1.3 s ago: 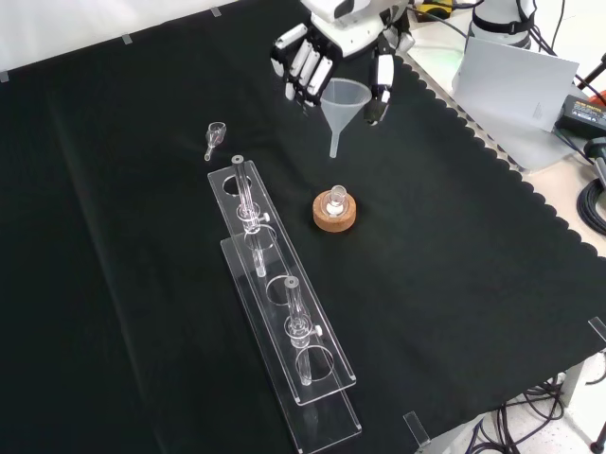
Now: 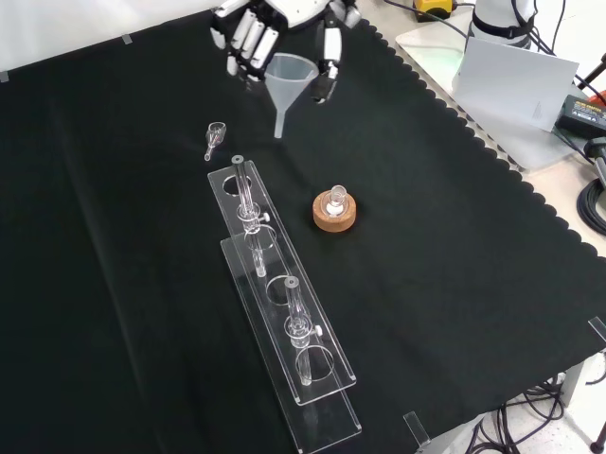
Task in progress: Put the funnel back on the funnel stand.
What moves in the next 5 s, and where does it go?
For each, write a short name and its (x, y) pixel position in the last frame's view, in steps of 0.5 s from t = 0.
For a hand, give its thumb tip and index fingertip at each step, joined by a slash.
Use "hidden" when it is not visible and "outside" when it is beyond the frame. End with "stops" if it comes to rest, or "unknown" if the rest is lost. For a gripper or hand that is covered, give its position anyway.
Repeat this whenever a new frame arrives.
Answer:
translucent plastic funnel: (287, 84) (243, 95) (230, 102) (217, 109) (222, 120) (242, 128) (238, 122) (226, 117) (217, 122) (212, 131) (210, 138)
five-fingered robot hand: (317, 102)/(255, 88) (273, 112)/(207, 97) (261, 119)/(195, 108) (250, 126)/(182, 119) (257, 136)/(188, 135) (273, 146)/(211, 149) (261, 146)/(209, 148) (250, 143)/(195, 143) (241, 147)/(185, 147) (237, 155)/(180, 156) (235, 162)/(178, 164)

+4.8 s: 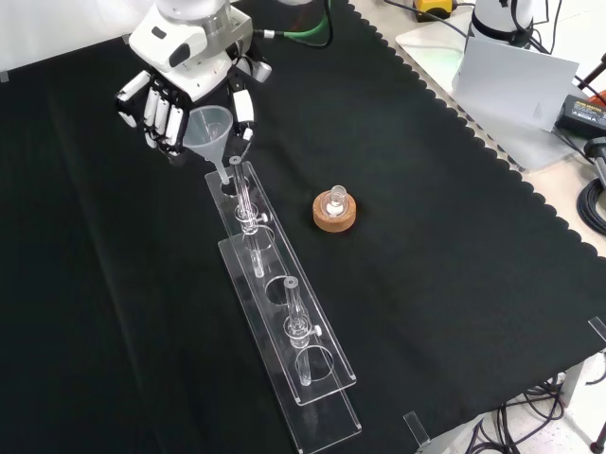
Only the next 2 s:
translucent plastic funnel: (209, 136) (211, 142) (218, 152) (222, 165) (224, 171)
five-fingered robot hand: (236, 160)/(177, 162) (233, 165)/(179, 166) (244, 176)/(188, 179) (246, 186)/(191, 190) (252, 182)/(186, 191)

